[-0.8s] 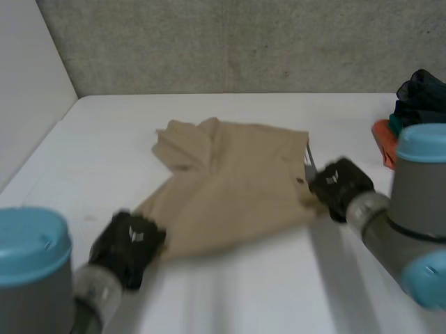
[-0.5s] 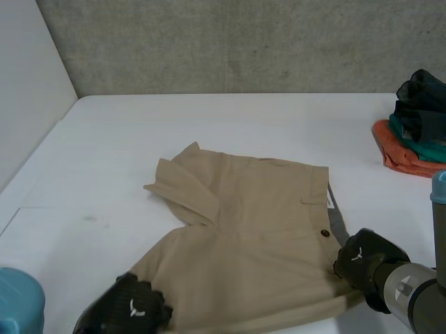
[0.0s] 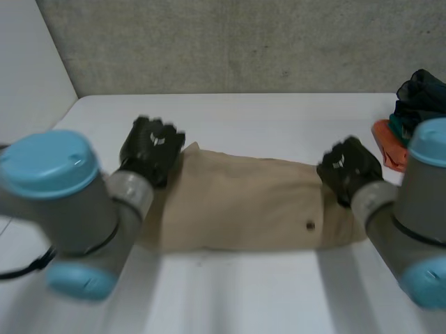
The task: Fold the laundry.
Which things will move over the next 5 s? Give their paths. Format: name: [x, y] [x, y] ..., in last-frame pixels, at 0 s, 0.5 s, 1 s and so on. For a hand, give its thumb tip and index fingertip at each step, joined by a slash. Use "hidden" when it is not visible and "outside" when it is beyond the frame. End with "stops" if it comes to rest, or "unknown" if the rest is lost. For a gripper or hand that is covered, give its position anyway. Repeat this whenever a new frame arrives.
tan shorts: [248, 203] [254, 182] [254, 182] [287, 190] [249, 190] [255, 191] [242, 197] stops
left robot hand: [173, 159]/[180, 141] [190, 122]/[197, 79] [178, 175]/[190, 123] [158, 177]/[173, 114] [162, 161]/[175, 92] [249, 182]/[271, 123] [211, 205]/[224, 167] [213, 182]/[233, 123] [219, 187]/[245, 125] [225, 192]/[257, 127] [235, 194]/[277, 126]
right robot hand: [330, 189]/[321, 171] [315, 139]/[307, 104] [332, 209]/[323, 182] [376, 167]/[368, 148] [233, 200]/[191, 153] [309, 180]/[299, 125] [288, 210]/[263, 161] [282, 171]/[269, 113] [273, 210]/[253, 150] [264, 250]/[236, 186] [255, 242]/[231, 183]

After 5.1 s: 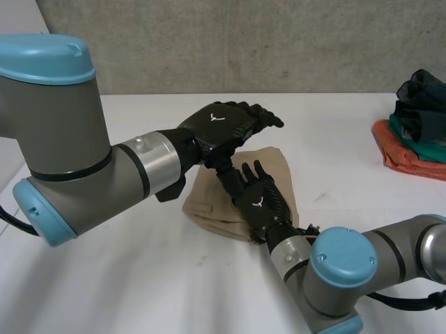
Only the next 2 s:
tan shorts: [242, 195] [242, 177] [326, 89] [428, 53] [425, 92]
left robot hand: [237, 194]/[282, 125] [238, 189]/[286, 117] [253, 165]/[306, 81] [268, 168]/[328, 77] [277, 182]/[341, 88]
right robot hand: [254, 238]/[230, 181] [251, 210]/[240, 167] [354, 88]/[345, 52] outside outside

